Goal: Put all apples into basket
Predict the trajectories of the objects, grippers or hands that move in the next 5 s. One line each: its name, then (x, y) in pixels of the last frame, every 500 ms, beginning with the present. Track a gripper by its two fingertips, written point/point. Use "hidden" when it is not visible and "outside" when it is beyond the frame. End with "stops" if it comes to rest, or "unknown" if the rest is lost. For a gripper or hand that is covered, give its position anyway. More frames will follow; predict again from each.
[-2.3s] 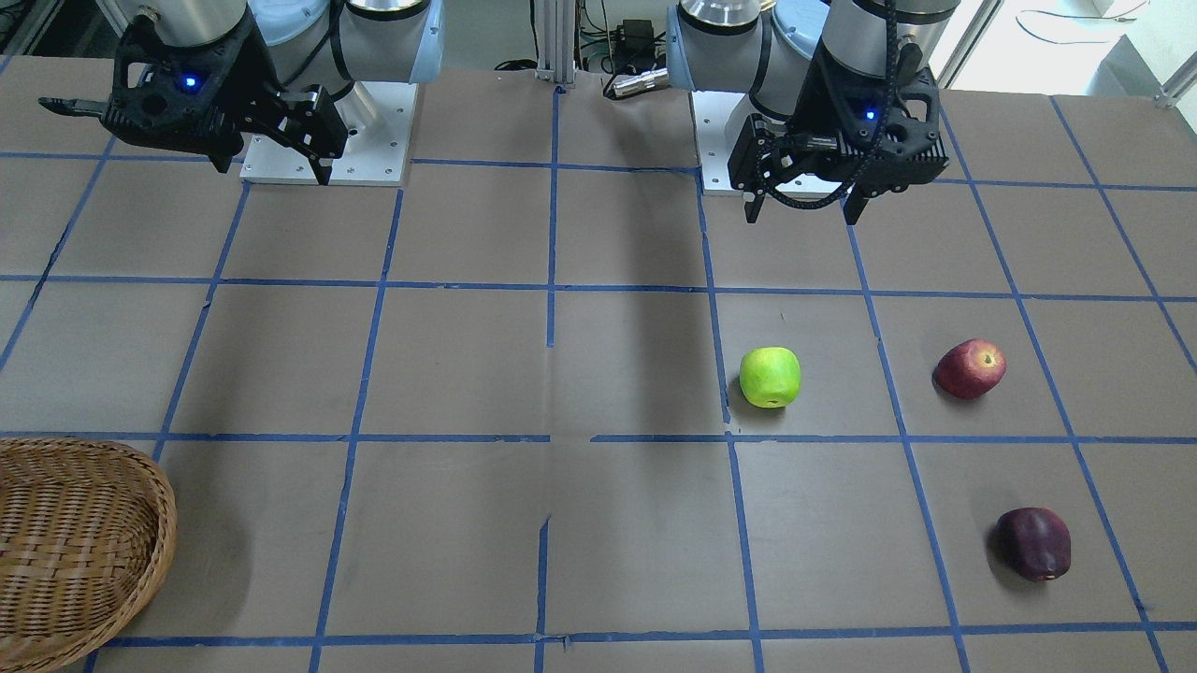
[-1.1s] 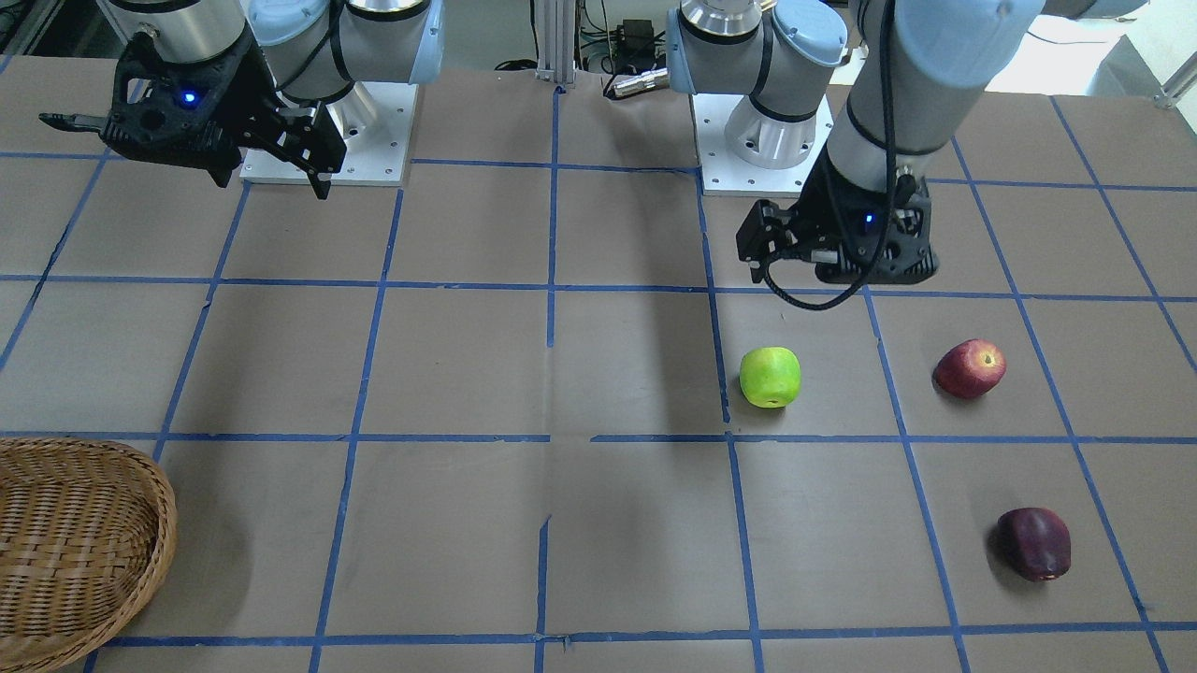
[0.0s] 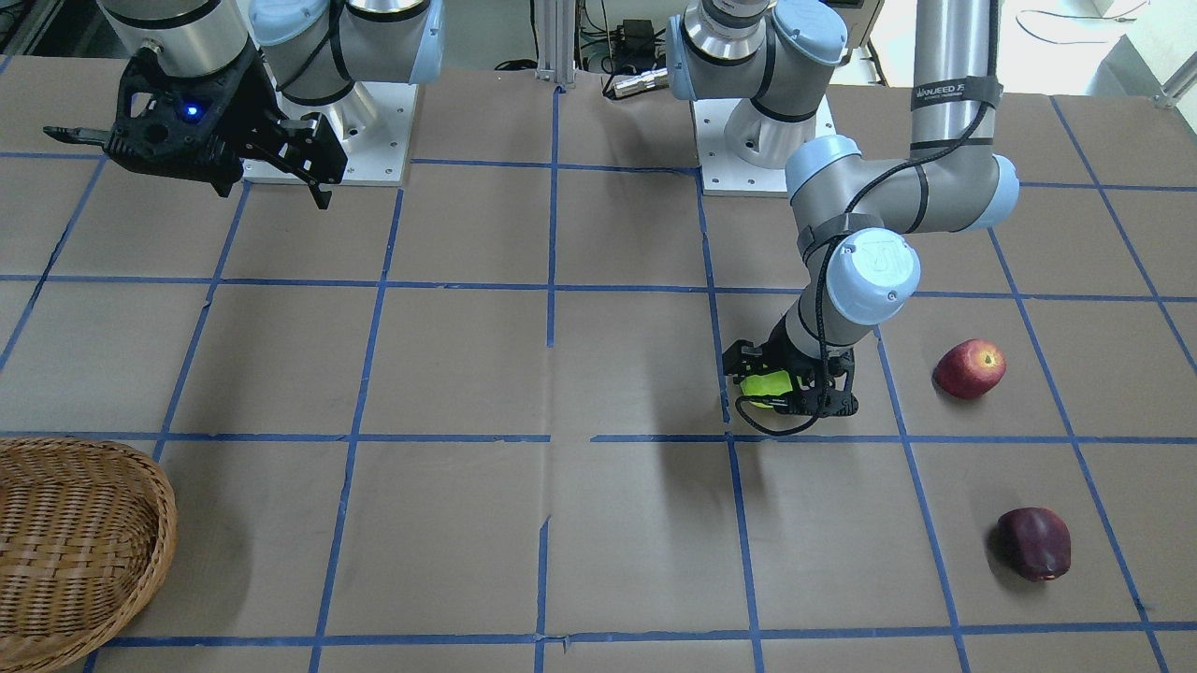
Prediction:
green apple: (771, 376) (741, 392) (712, 408) (644, 411) (577, 414) (559, 415) stops
robot's left gripper: (799, 378)/(737, 377) (791, 382)/(737, 383) (733, 399)/(680, 416) (601, 405)/(548, 424) (590, 407)/(529, 427) (682, 408)/(616, 428) (871, 400)/(800, 402) (1012, 391)/(941, 379) (1019, 382)/(957, 362) (1000, 388)/(941, 367) (988, 388)/(935, 369)
robot's right gripper: (323, 205)/(233, 193) (317, 223)/(227, 211) (324, 227)/(236, 216) (324, 227)/(236, 217) (332, 229)/(246, 220) (356, 261)/(273, 256) (465, 314)/(388, 319) (546, 362)/(476, 368) (576, 396)/(507, 402) (583, 407)/(516, 412) (583, 422)/(521, 426)

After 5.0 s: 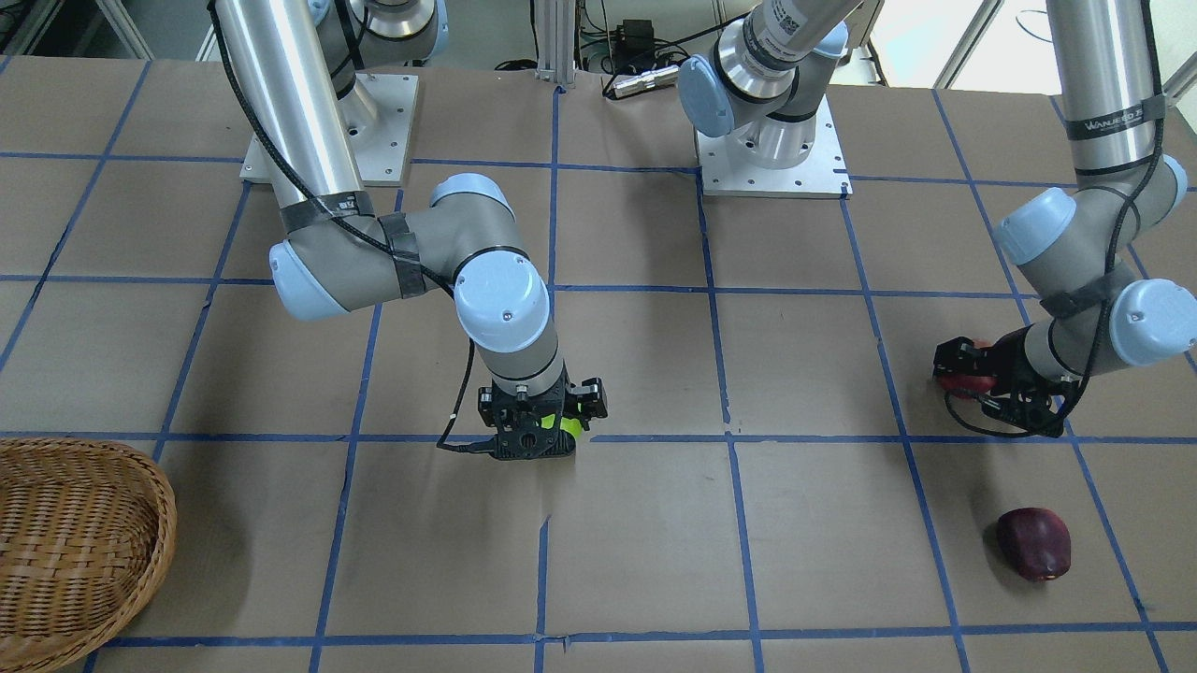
green apple: (557, 415) (483, 422) (179, 448) hidden hidden hidden hidden hidden hidden hidden hidden
red apple: (969, 368) (966, 378) (873, 395) (722, 412) (559, 428) stops
robot's left gripper: (988, 388)/(935, 369) (987, 397)/(938, 384) (910, 413)/(856, 410) (739, 421)/(686, 430) (596, 427)/(545, 441) (599, 427)/(535, 444) (696, 453)/(627, 473) (902, 501)/(829, 512) (1054, 525)/(979, 511) (1075, 540)/(1004, 526) (1058, 547)/(992, 534)
robot's right gripper: (583, 421)/(521, 426) (532, 428)/(469, 428) (224, 470)/(146, 456) outside outside outside outside (235, 485)/(149, 468) (482, 430)/(406, 411) (555, 407)/(488, 388) (583, 409)/(517, 393)

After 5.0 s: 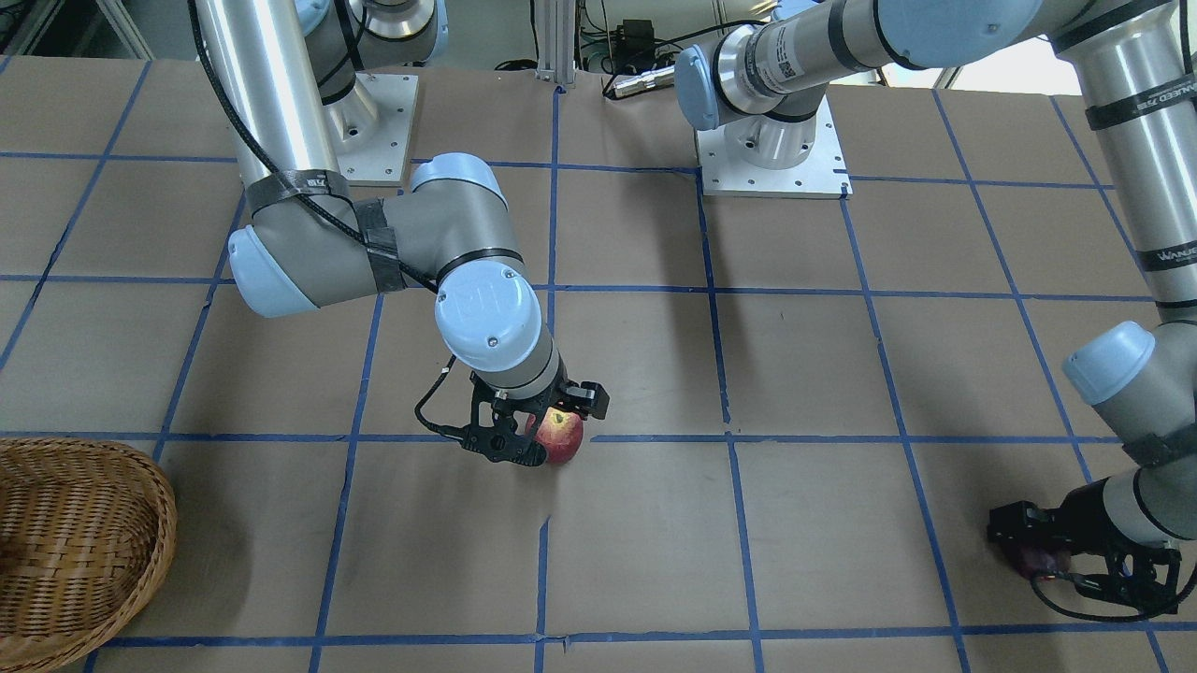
red apple: (554, 430) (551, 433) (508, 439) (366, 453) (232, 472) (118, 507) (8, 541) (13, 550) (18, 560) (24, 569) (24, 570)
dark purple apple: (1032, 544) (998, 523) (933, 501) (792, 474) (676, 451) (620, 436) (565, 421) stops
robot's left gripper: (1058, 547)/(992, 534) (1045, 539)/(990, 528) (955, 494)/(905, 491) (825, 455)/(775, 464) (660, 441)/(609, 458) (588, 411)/(535, 426) (611, 385)/(546, 406) (716, 300)/(639, 312) (774, 209)/(689, 203) (807, 231)/(719, 218) (831, 226)/(742, 223)
robot's right gripper: (582, 409)/(516, 393) (587, 424)/(523, 409) (578, 438)/(528, 426) (481, 454)/(425, 439) (227, 469)/(161, 456) (63, 502)/outside (46, 540)/outside (54, 530)/outside (238, 454)/(152, 457) (453, 400)/(376, 420) (547, 391)/(480, 419)

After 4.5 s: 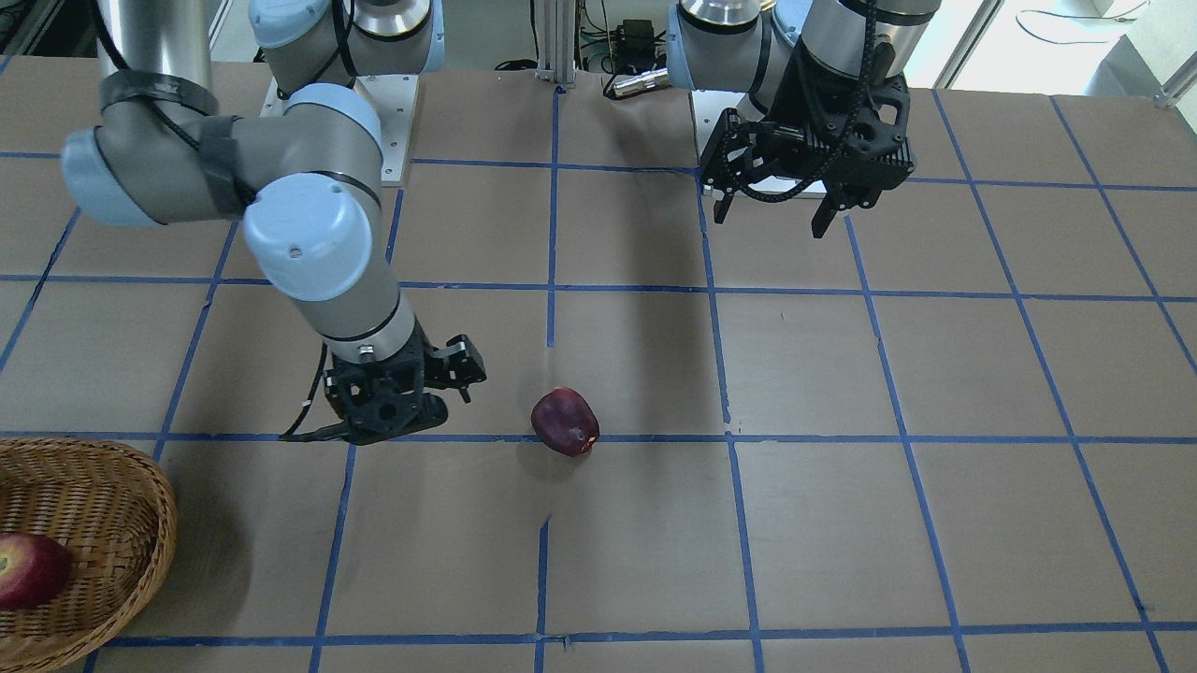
dark purple apple: (565, 421) (565, 421) (565, 421) (537, 425) (365, 452) (193, 479) (114, 510) (96, 544) (79, 576) (89, 572) (90, 572)
robot's left gripper: (809, 233)/(720, 220) (832, 224)/(743, 223) stops
robot's right gripper: (463, 396)/(388, 417) (552, 392)/(486, 421) (597, 397)/(537, 429) (597, 407)/(538, 436) (543, 434)/(488, 453) (282, 477)/(207, 476) (122, 518)/(50, 506) (103, 552)/(39, 538) (94, 553)/(13, 535) (144, 450)/(48, 437) (303, 318)/(208, 312)

